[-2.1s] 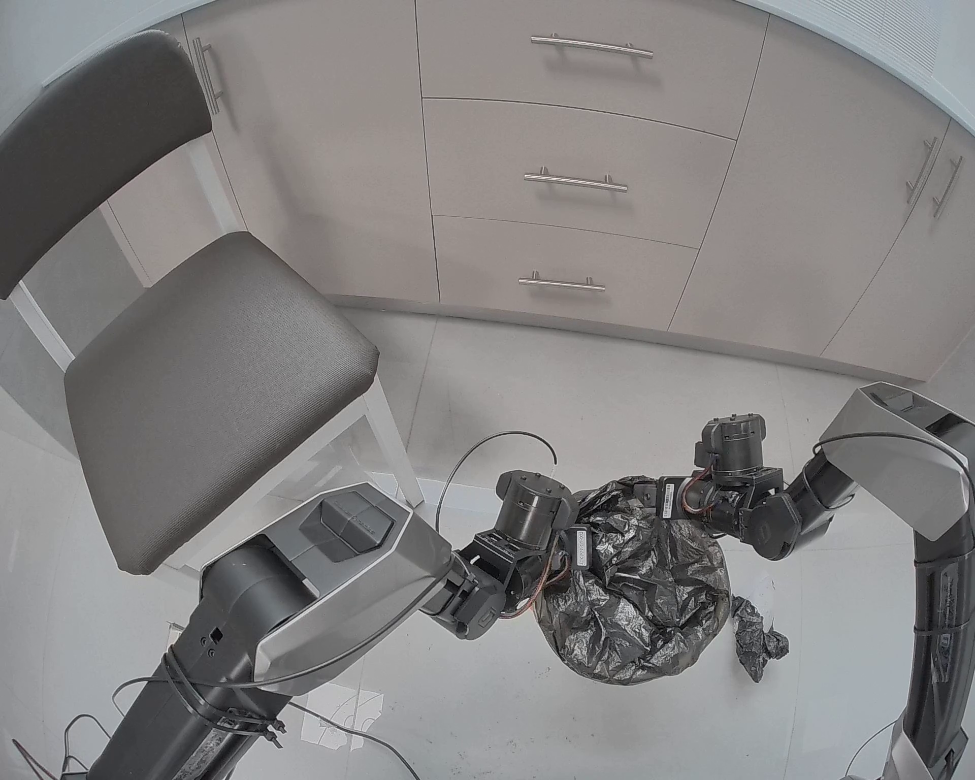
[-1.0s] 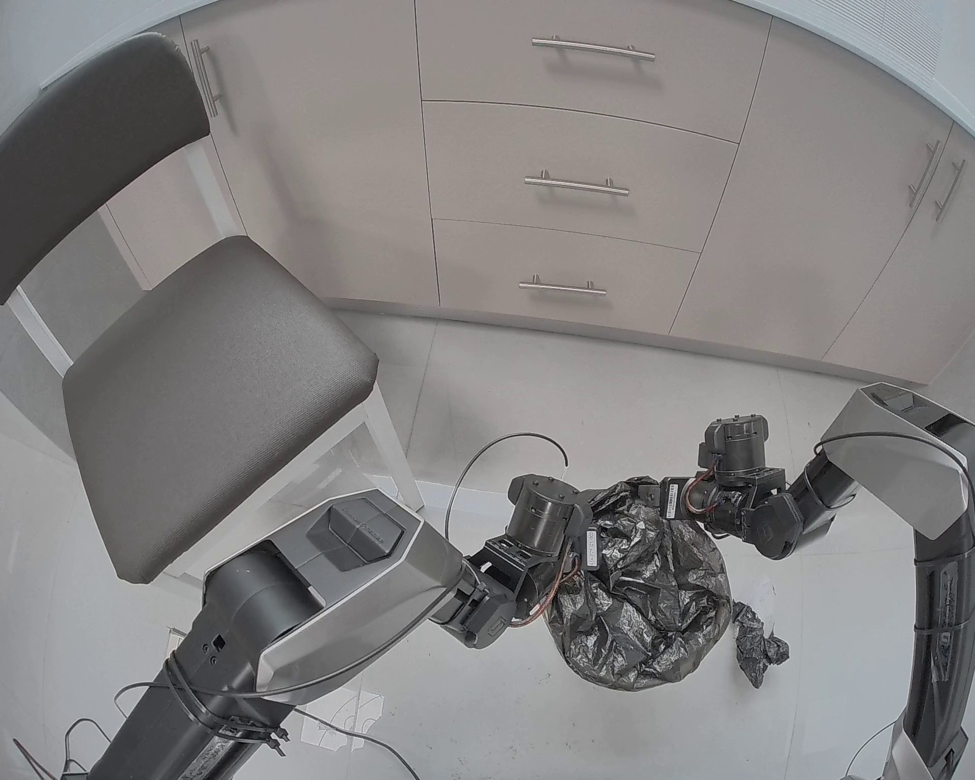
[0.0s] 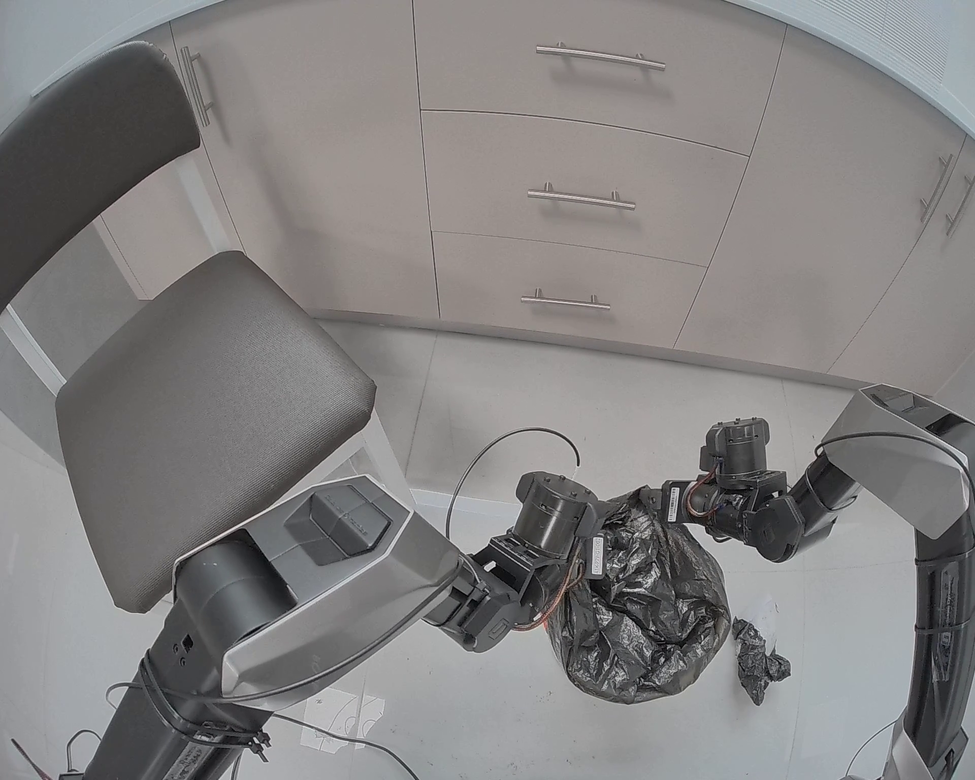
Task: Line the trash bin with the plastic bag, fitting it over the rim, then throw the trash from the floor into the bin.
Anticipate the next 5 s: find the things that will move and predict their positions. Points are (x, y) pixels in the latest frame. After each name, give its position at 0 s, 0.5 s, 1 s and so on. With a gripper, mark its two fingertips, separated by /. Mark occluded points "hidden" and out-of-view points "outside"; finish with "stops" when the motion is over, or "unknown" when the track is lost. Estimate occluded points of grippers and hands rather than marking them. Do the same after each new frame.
robot's left gripper: (574, 535)/(577, 536) (578, 543)/(582, 543) (577, 542)/(583, 543) (542, 535)/(618, 541) (517, 537)/(592, 545) (487, 533)/(560, 542) (483, 547)/(553, 556) (469, 556)/(538, 567) (472, 557)/(543, 559) (495, 595)/(574, 582) (532, 610)/(605, 595)
robot's right gripper: (646, 489)/(705, 488) (646, 488)/(706, 488) (646, 491)/(706, 490) (645, 491)/(705, 491) (643, 493)/(702, 492) (641, 498)/(700, 497) (640, 500)/(699, 499) (640, 501)/(699, 500) (644, 496)/(705, 494) (619, 517)/(682, 516) (607, 552)/(669, 551)

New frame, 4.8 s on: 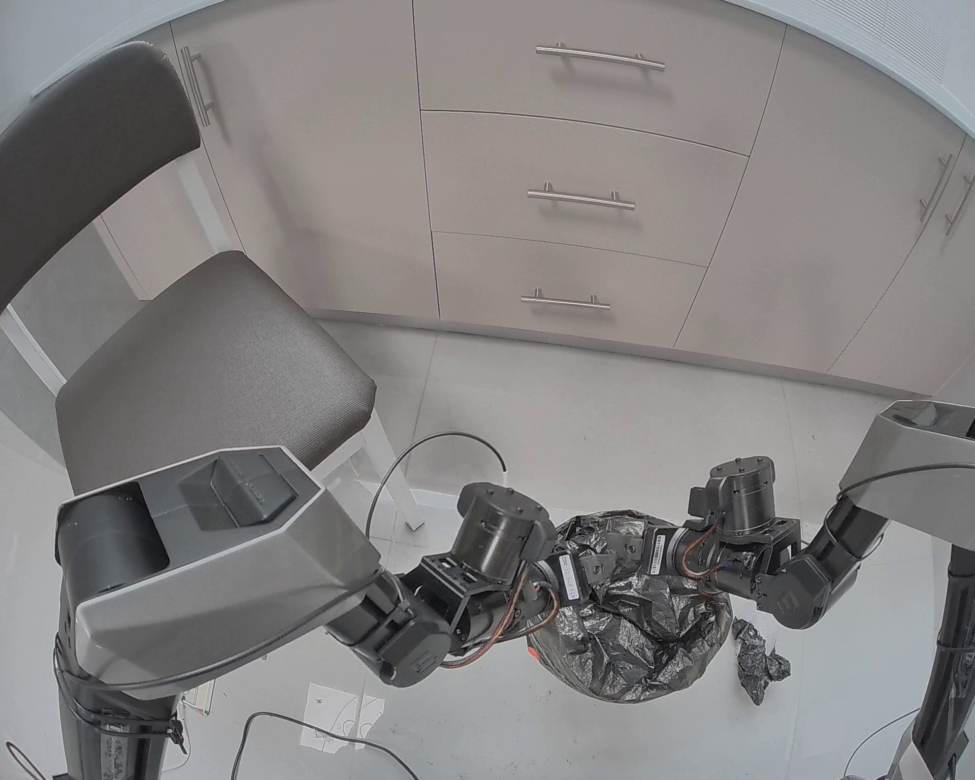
robot's left gripper: (534, 582)/(609, 565) (529, 615)/(601, 602) stops
robot's right gripper: (612, 533)/(675, 532) (603, 577)/(664, 575) (605, 591)/(665, 588) (610, 605)/(674, 599) (613, 641)/(681, 630) (611, 639)/(677, 627) (615, 640)/(682, 628) (611, 583)/(682, 576) (600, 549)/(673, 546) (589, 551)/(659, 550) (607, 563)/(673, 562)

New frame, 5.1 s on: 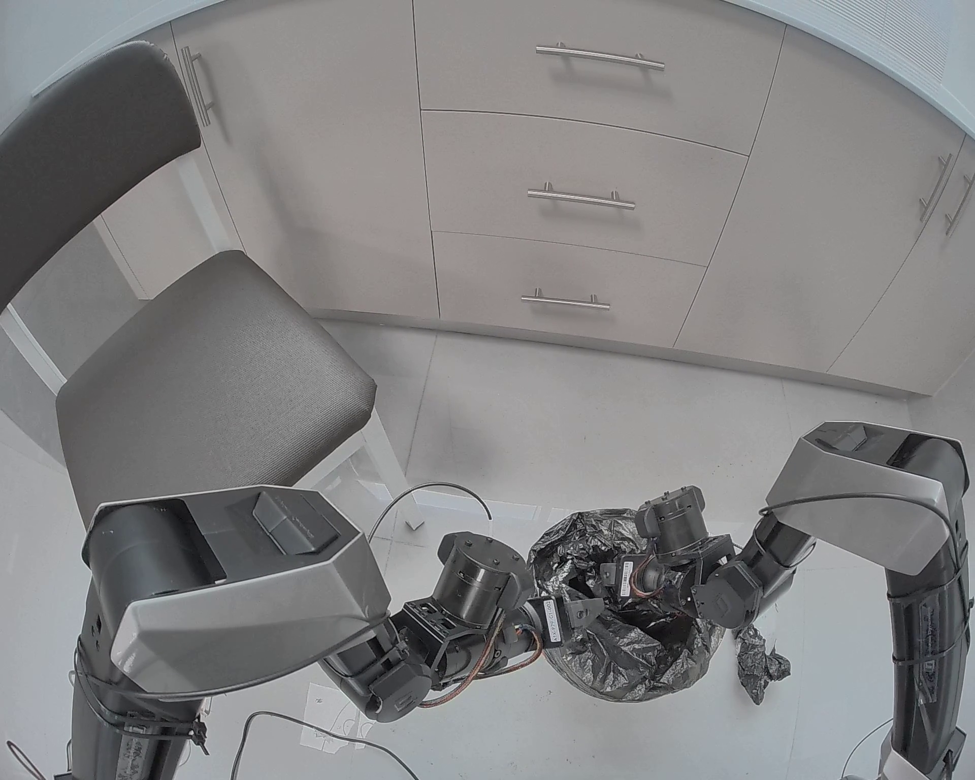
robot's right gripper: (607, 564)/(673, 564) (615, 576)/(677, 576) (612, 576)/(675, 575) (617, 561)/(685, 556) (599, 473)/(667, 459) (584, 499)/(649, 482) (571, 518)/(636, 498) (596, 515)/(659, 498) (615, 508)/(677, 494) (636, 504)/(698, 492) (642, 484)/(706, 477)

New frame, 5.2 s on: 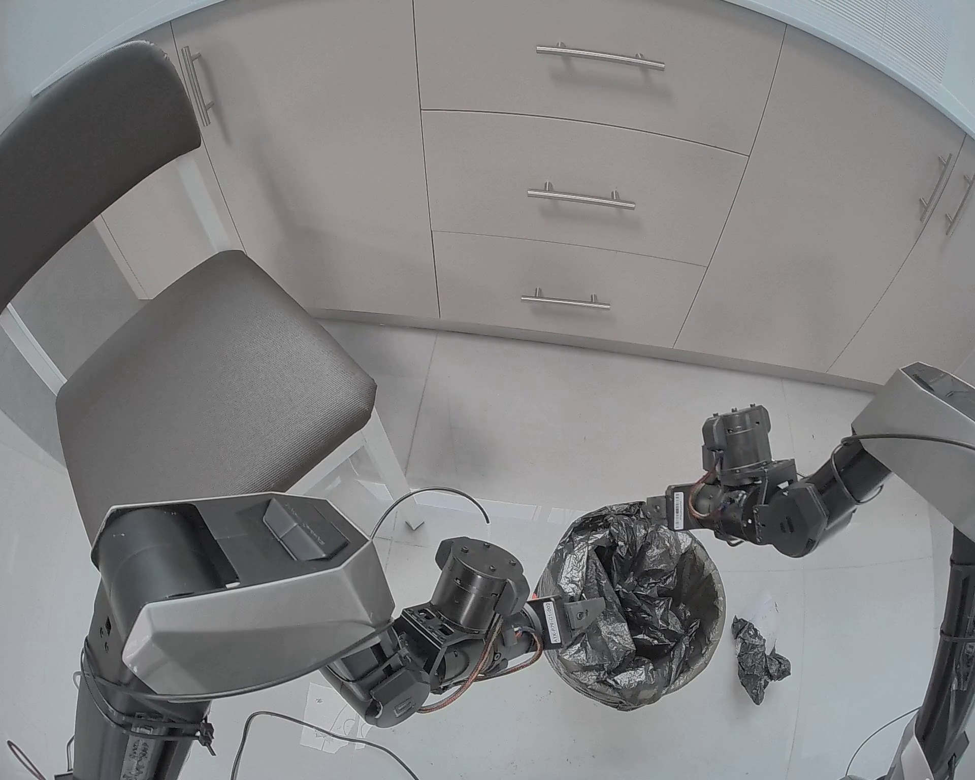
robot's right gripper: (653, 498)/(718, 490) (701, 552)/(767, 546) (743, 566)/(804, 565) (753, 583)/(814, 580) (749, 553)/(806, 556) (753, 467)/(806, 477) (758, 429)/(805, 443) (752, 505)/(796, 518) (744, 538)/(789, 546) (740, 572)/(786, 568) (745, 631)/(793, 619)

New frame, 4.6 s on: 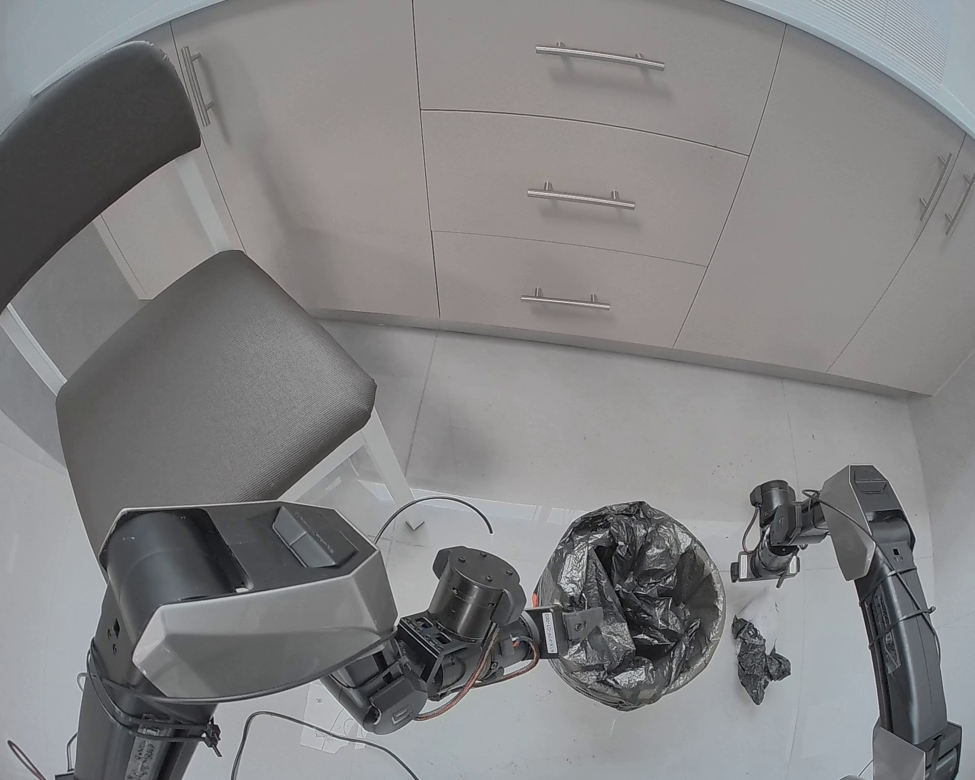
black plastic bin liner: (631, 605) (631, 605) (631, 605) (631, 605) (631, 605) (631, 605) (631, 605) (631, 605) (622, 606) (560, 604) (521, 603)
crumpled black and white trash: (759, 651) (763, 656) (767, 661) (763, 668) (770, 675) (779, 654) (732, 608) (669, 600) (641, 609) (571, 605) (528, 602)
robot's left gripper: (527, 620)/(598, 615) (527, 621)/(598, 617) (528, 620)/(598, 617) (527, 620)/(597, 617) (527, 621)/(597, 618) (526, 623)/(596, 623) (526, 622)/(596, 623) (526, 622)/(596, 624) (526, 623)/(595, 625) (526, 624)/(596, 625) (484, 545)/(551, 530)
robot's right gripper: (739, 577)/(786, 573) (745, 633)/(793, 621) (751, 634)/(785, 625) (766, 631)/(769, 630) (762, 655)/(766, 655) (791, 609)/(795, 609) (717, 544)/(722, 544) (655, 548)/(660, 546) (639, 556)/(659, 550) (610, 561)/(687, 542) (586, 527)/(662, 507)

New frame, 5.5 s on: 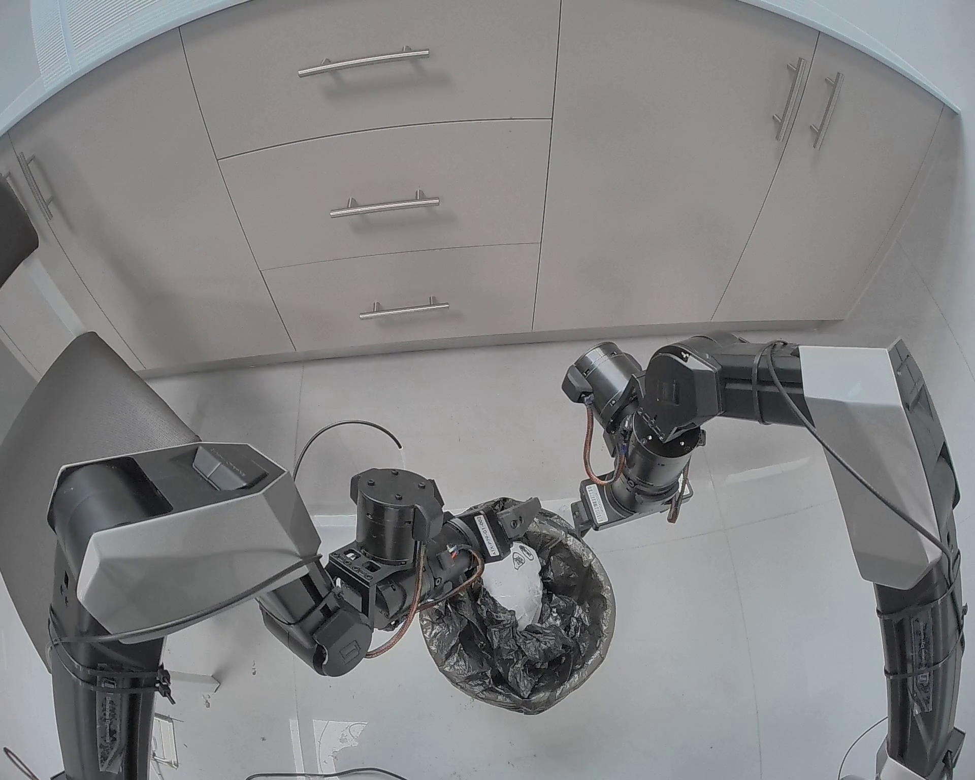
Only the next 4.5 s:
black plastic bin liner: (518, 605) (520, 605) (558, 611) (596, 617) stops
crumpled black and white trash: (523, 606) (525, 606) (564, 612) (602, 619) (602, 619) (601, 622) (597, 628) (594, 637) (591, 644) (592, 646)
robot's right gripper: (584, 529)/(658, 505) (576, 536)/(650, 508) (573, 536)/(648, 508) (581, 555)/(653, 527) (615, 565)/(625, 561) (605, 573)/(608, 572) (593, 576)/(595, 575) (593, 592)/(596, 591) (595, 615)/(597, 614) (606, 622)/(609, 621)

